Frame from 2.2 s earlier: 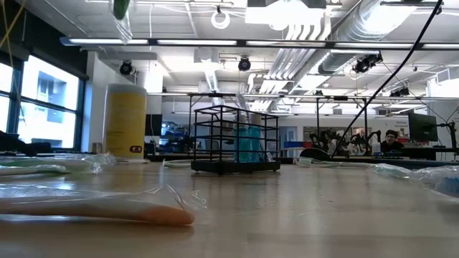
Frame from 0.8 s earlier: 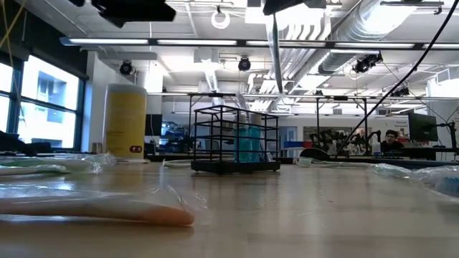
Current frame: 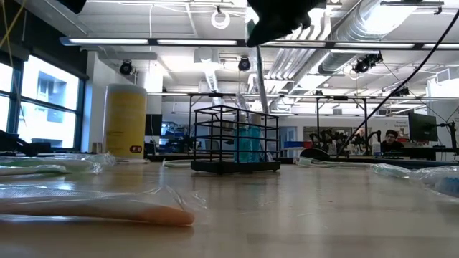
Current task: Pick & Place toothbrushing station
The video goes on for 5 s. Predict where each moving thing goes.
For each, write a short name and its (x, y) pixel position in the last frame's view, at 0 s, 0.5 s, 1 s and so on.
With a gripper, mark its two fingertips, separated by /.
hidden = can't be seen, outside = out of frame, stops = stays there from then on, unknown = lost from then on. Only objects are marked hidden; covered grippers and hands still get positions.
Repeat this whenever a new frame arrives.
wrapped green and white toothbrush: (259, 68) (259, 84) (260, 101) (259, 111) stops
wrapped pale green toothbrush: (339, 163) (339, 163) (339, 163) (339, 163) (339, 163) (339, 163) (339, 163) (355, 161) (353, 115) (305, 63) (247, 13)
robot's left gripper: outside outside outside outside (154, 48)/(151, 48) (169, 47)/(165, 43) (175, 41)/(170, 37) (180, 53)/(175, 49) (185, 47)/(181, 44) (219, 22)/(208, 6) (235, 5)/outside
robot's right gripper: (248, 45)/(249, 45) (248, 71)/(249, 71) (252, 86)/(253, 87) (252, 92)/(263, 94) (315, 100)/(327, 98) (318, 133)/(329, 131) (323, 176)/(330, 171) (332, 168)/(332, 168) (330, 111)/(330, 111) (283, 18)/(283, 19) outside

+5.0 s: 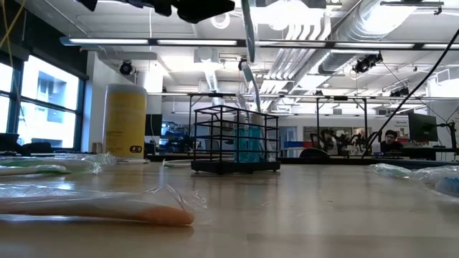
wrapped pale green toothbrush: (247, 13) (240, 16) (236, 18) (237, 20) (219, 19) (197, 30) (198, 52) (204, 73) (209, 89) (211, 102) (211, 109)
robot's left gripper: (235, 5)/outside outside (245, 10)/outside (244, 1)/outside (228, 4)/(228, 3) (206, 32)/(206, 31) (207, 51)/(207, 51) (212, 68)/(212, 68) (217, 89)/(217, 89) (219, 105)/(219, 105) (218, 106)/(219, 104)
robot's right gripper: outside outside outside outside outside/(238, 1) (246, 6)/(253, 12) (246, 14)/(254, 20) (246, 17)/(253, 23) (247, 20)/(254, 25) stops

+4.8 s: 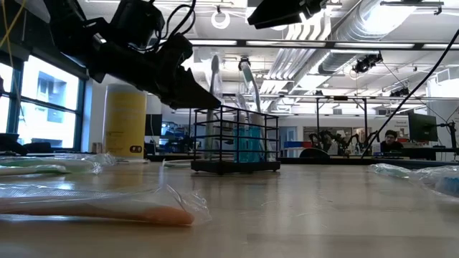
wrapped pink toothbrush: (30, 161) (30, 161) (30, 161) (30, 161) (30, 161) (30, 161) (30, 161) (30, 161) (68, 141) (118, 102) (188, 34)
robot's left gripper: (218, 105)/(219, 104) (218, 106)/(219, 104) (218, 100)/(219, 98) (184, 80)/(183, 79) (134, 105)/(132, 105) (67, 137)/(64, 133) (35, 152)/(35, 150) (23, 175)/(19, 176) (63, 168)/(63, 168) (153, 87)/(153, 87) (201, 14)/(201, 14)
robot's right gripper: (248, 22)/(255, 27) (248, 23)/(255, 28) (250, 22)/(257, 27) (256, 25)/(261, 30) (256, 25)/(262, 31) (257, 26)/(262, 31) (258, 29)/(263, 34) (260, 31)/(265, 36) (260, 31)/(265, 37) (262, 35)/(267, 40) (263, 36)/(268, 41)

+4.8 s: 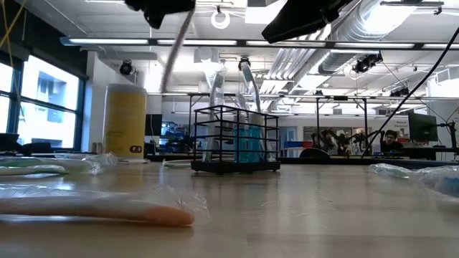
wrapped pink toothbrush: (181, 36) (199, 30) (210, 61) (210, 78) (212, 100) (212, 110) (211, 110) (209, 111) (206, 112) stops
robot's left gripper: (196, 8)/(196, 8) (199, 4)/(199, 4) (211, 27)/(211, 27) (214, 49)/(214, 49) (218, 74)/(218, 74) (220, 86)/(220, 85) (219, 85)/(220, 82) (209, 65)/(209, 57) (121, 95)/(107, 83) (41, 134)/(19, 127) (39, 162)/(16, 161)
robot's right gripper: (263, 36)/(268, 41) (262, 37)/(267, 42) (260, 40)/(265, 45) (262, 50)/(266, 55) stops

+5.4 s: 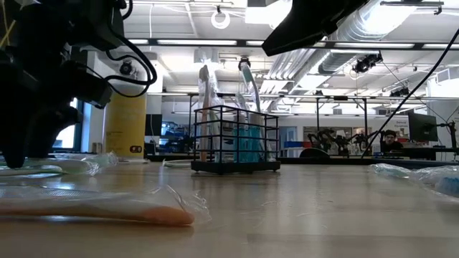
wrapped green and white toothbrush: (258, 111) (258, 111) (258, 111) (258, 111) (258, 111) (258, 111) (258, 111) (258, 111) (266, 110) (272, 109) (266, 110)
wrapped mint toothbrush: (33, 166) (34, 154) (72, 120) (138, 77) (177, 45) (207, 43) (215, 57) (212, 68) (216, 77) (219, 86) (216, 92)
wrapped toothbrush with bright green grip: (39, 168) (53, 169) (65, 169) stops
robot's left gripper: (34, 169)/(14, 168) (31, 166)/(28, 166) (96, 117)/(95, 117) (155, 42)/(154, 42) outside (209, 19)/(209, 19) (218, 31)/(218, 31) (216, 46)/(216, 45) (221, 62)/(221, 62) (223, 64)/(223, 63) (212, 75)/(212, 75)

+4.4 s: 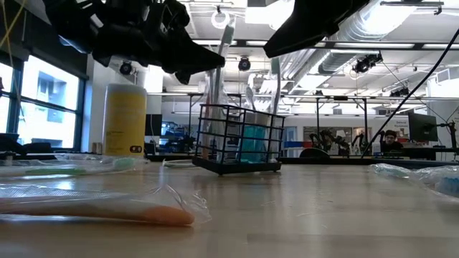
wrapped green and white toothbrush: (273, 109) (268, 110) (262, 111) (257, 112) stops
wrapped mint toothbrush: (219, 85) (216, 91) (213, 97) (211, 104) (212, 109) (208, 110) (204, 110) stops
robot's left gripper: (224, 62)/(223, 61) (214, 75)/(214, 74) (213, 79)/(213, 78) (213, 88)/(213, 87) (215, 99)/(215, 98) (213, 100)/(213, 96) (215, 91)/(214, 86) (209, 71)/(207, 66) (167, 72)/(163, 64) (112, 132)/(108, 123) (112, 158)/(109, 154)

